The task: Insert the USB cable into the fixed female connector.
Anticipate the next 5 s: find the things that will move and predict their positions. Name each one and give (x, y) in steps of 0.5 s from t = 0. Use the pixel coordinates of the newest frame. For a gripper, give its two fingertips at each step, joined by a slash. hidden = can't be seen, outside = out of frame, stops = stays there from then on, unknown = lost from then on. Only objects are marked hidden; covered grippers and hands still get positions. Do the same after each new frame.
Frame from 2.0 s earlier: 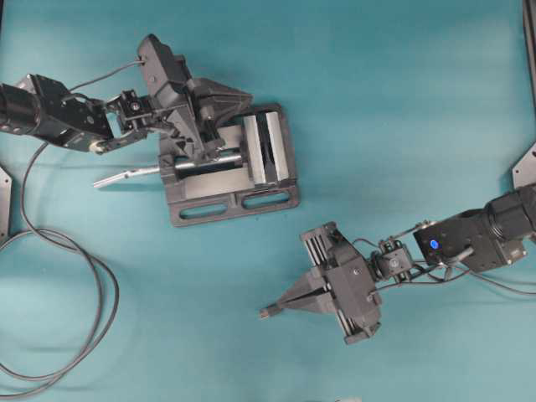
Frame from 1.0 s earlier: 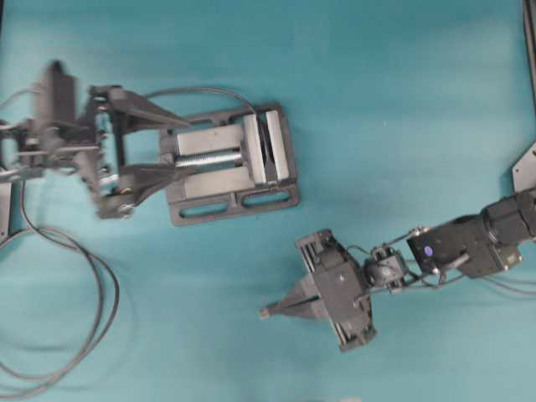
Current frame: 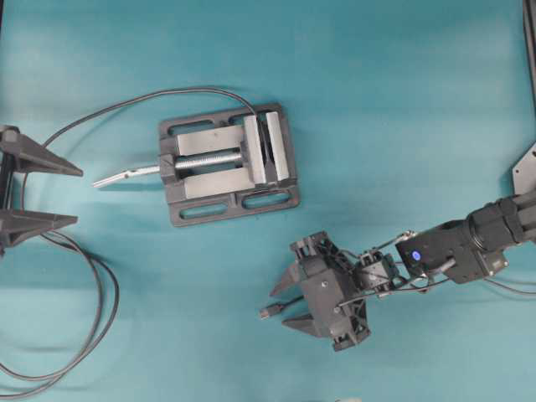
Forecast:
black USB cable plug: (270, 312) (271, 313) (272, 316) (270, 307) (265, 291) (261, 275) (267, 245) (275, 233) (282, 221) (288, 211) (281, 208)
robot's right gripper: (285, 333)/(269, 297) (282, 325)/(272, 302) (282, 322)/(275, 305) (278, 310)/(272, 296) (269, 301)/(265, 286) (264, 281)/(264, 266) (272, 251)/(277, 237) (274, 232)/(284, 221) (288, 219)/(301, 212) (286, 216)/(300, 211) (279, 213)/(293, 208)

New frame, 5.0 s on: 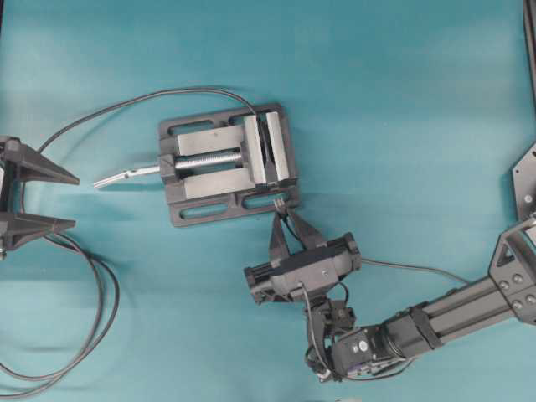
black USB cable plug: (281, 208) (275, 203) (275, 200) (271, 197) (273, 195) (277, 192) stops
robot's right gripper: (279, 213)/(293, 208) (273, 210)/(288, 206) (273, 206)/(288, 202) (269, 203)/(284, 200) (272, 202)/(286, 199) (275, 198)/(290, 195) (273, 197)/(288, 194) (270, 197)/(284, 194) (269, 197)/(284, 194) stops

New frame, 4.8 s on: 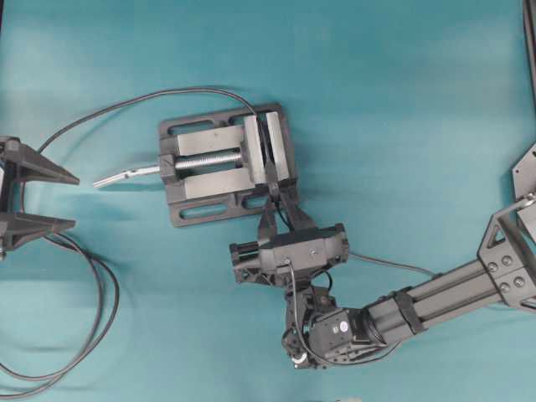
robot's right gripper: (271, 194)/(285, 192) (276, 186)/(291, 183) (266, 178)/(281, 175) (262, 178)/(277, 175) (261, 178)/(276, 175) (261, 178)/(276, 175) (261, 179)/(277, 176) (262, 182)/(284, 178) (260, 197)/(293, 192) (257, 219)/(290, 212) (268, 222)/(296, 210)

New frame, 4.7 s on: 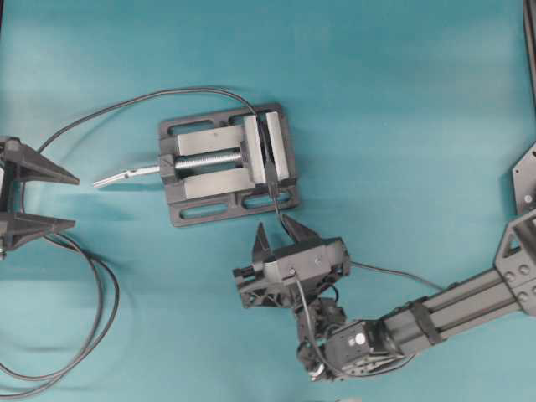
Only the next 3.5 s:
robot's right gripper: (257, 224)/(288, 215) (277, 223)/(304, 209) (295, 255)/(310, 227) (365, 232)/(370, 201) (396, 190)/(398, 158) (427, 176)/(430, 142) (432, 176)/(435, 142) (439, 181)/(441, 149)

